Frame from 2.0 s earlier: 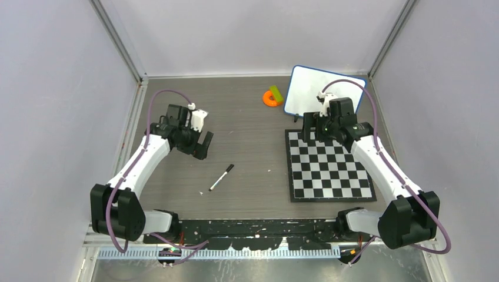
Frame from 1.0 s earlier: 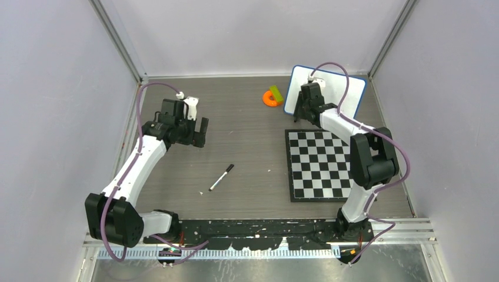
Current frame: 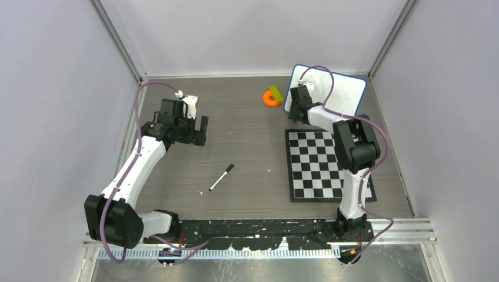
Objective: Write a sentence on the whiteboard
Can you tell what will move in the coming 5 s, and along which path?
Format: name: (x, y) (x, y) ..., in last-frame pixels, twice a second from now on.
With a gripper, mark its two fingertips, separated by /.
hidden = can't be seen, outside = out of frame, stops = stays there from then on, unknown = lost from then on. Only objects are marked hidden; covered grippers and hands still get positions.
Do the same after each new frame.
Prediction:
blue-framed whiteboard: (325, 94) (324, 93) (301, 97) (274, 103) (278, 109) (283, 112) (285, 113) stops
chessboard: (329, 165) (329, 165) (329, 165) (329, 165) (330, 169) (331, 173) stops
white marker: (221, 178) (221, 178) (221, 178) (221, 178) (221, 178) (221, 178) (221, 178) (221, 178) (220, 178) (220, 178) (221, 145)
black marker cap: (230, 167) (230, 167) (230, 167) (230, 167) (230, 167) (230, 167) (230, 167) (230, 167) (230, 168) (230, 168) (224, 132)
robot's left gripper: (182, 135)/(205, 139) (182, 134)/(205, 139) (181, 134)/(204, 139) (174, 129)/(196, 129) (181, 131)/(202, 134) (185, 133)/(205, 138) (190, 139)/(209, 148) (211, 153)/(222, 165) (224, 159)/(233, 168) (228, 167)/(230, 168) (219, 119)/(220, 119)
robot's right gripper: (294, 115)/(299, 116) (296, 115)/(298, 115) (278, 124)/(281, 123) (260, 134)/(263, 133) (267, 140)/(270, 139) (273, 144)/(276, 143) (272, 148)/(284, 144) (278, 124)/(293, 121) (288, 125)/(304, 121) (288, 120)/(305, 115) (260, 110)/(274, 105)

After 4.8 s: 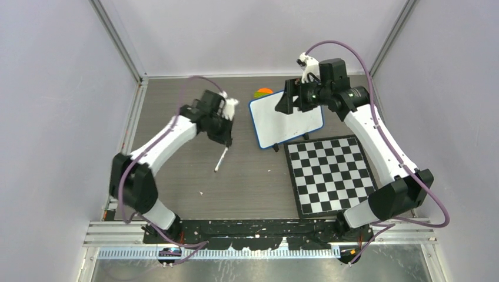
white marker: (222, 157) (218, 118) (215, 107) (225, 115) (244, 140) (249, 155) (251, 159) (251, 139) (252, 125) (253, 122) (255, 127)
black marker cap: (228, 144) (213, 105) (205, 93) (213, 102) (229, 133) (233, 150) (234, 156) (233, 141) hidden hidden hidden
robot's left gripper: (228, 143)/(229, 143) (209, 94)/(210, 94) (203, 91)/(203, 90) (199, 102)/(205, 94) (209, 130)/(216, 134) (233, 149)/(235, 161) (237, 157)/(237, 158) (237, 143)/(238, 144) (239, 124)/(239, 125) (240, 124)/(240, 125) (244, 129)/(243, 130)
robot's right gripper: (276, 109)/(292, 105) (225, 119)/(237, 114) (220, 118)/(222, 117) (233, 124)/(234, 124) (262, 150)/(263, 149) (264, 163)/(264, 162) (265, 166)/(265, 165) (262, 132)/(269, 130) (255, 121)/(258, 122) (252, 123)/(254, 124) (253, 128)/(254, 129)

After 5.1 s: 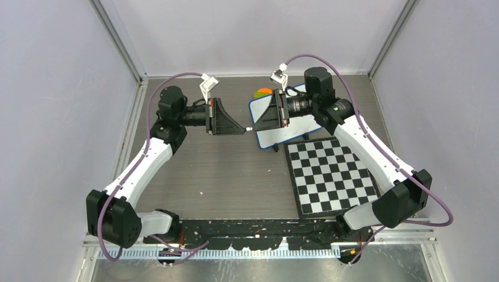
white marker: (256, 128) (257, 129) (278, 112) (288, 124) (293, 132) (293, 130) (290, 115) (284, 102) (278, 103) (275, 103) (271, 106)
black marker cap: hidden hidden (223, 128) hidden hidden (202, 168) stops
robot's left gripper: (244, 129)/(244, 130) (244, 131)/(244, 131) (225, 128)/(226, 128) (208, 153)/(210, 154) (203, 162)/(204, 163) (202, 157)/(209, 165) (215, 121)/(230, 130) (240, 105)/(247, 105) (253, 97)/(255, 97) (257, 101)/(259, 101) (258, 101)/(259, 100)
robot's right gripper: (253, 128)/(254, 129) (255, 131)/(255, 131) (281, 113)/(282, 113) (291, 126)/(292, 125) (294, 133)/(295, 133) (294, 131)/(295, 131) (291, 115)/(293, 114) (283, 103)/(284, 102) (275, 104)/(276, 103) (271, 103)/(273, 103) (268, 105)/(269, 104)

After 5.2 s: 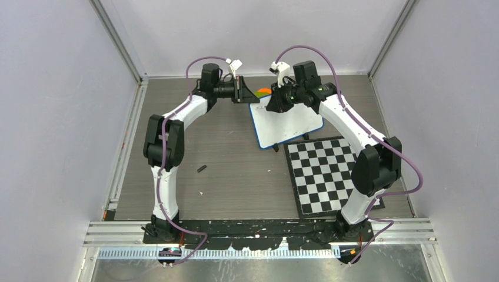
white marker: (271, 107) (268, 110) (268, 112) (268, 115) (270, 117) (268, 113) (269, 112) (272, 114) (270, 118) (275, 113) (274, 111)
robot's right gripper: (268, 108)/(269, 107) (265, 111)/(267, 110) (265, 112)/(266, 111) (266, 117)/(267, 116) (266, 116)/(268, 115) (265, 112)/(267, 111) (267, 112)/(268, 111) (270, 115)/(271, 114) (266, 119)/(267, 118) (274, 113)/(275, 112) (271, 110)/(273, 109)

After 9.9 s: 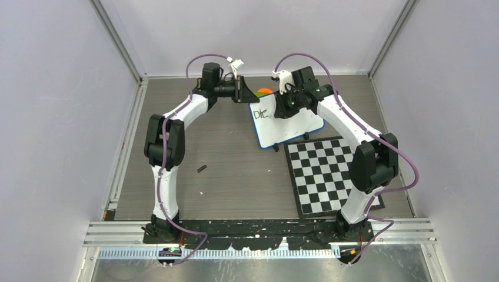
robot's right gripper: (277, 115)/(278, 115) (280, 110)/(282, 109) (277, 109)/(279, 108) (278, 114)/(280, 113) (281, 107)/(283, 106) (281, 110)/(282, 110) (283, 115)/(284, 114) (284, 108)/(286, 107) (283, 107)/(284, 106) (284, 112)/(285, 111) (283, 106)/(285, 105)

